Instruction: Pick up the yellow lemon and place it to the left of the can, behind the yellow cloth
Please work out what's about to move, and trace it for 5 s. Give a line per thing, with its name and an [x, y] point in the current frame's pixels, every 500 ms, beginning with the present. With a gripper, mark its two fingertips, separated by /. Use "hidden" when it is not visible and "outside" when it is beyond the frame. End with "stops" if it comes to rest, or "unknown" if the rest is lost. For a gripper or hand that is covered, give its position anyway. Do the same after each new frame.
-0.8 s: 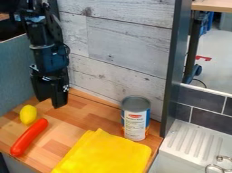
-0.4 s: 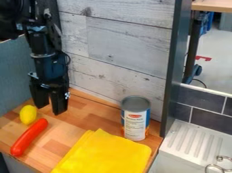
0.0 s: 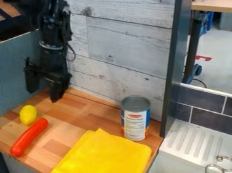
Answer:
yellow lemon: [28, 114] [28, 114] [28, 114] [27, 114] [26, 114] [25, 113] [23, 112] [52, 93] [84, 89] [90, 102] [90, 106]
black robot gripper: [32, 93]/[55, 102] [17, 93]/[41, 99] [12, 101]/[34, 106] [11, 107]/[34, 110] [10, 112]/[34, 114] [13, 117]/[34, 117] [12, 117]/[32, 117] [42, 102]/[60, 100] [73, 91]/[90, 96] [80, 104]/[97, 109] [80, 106]/[97, 111]

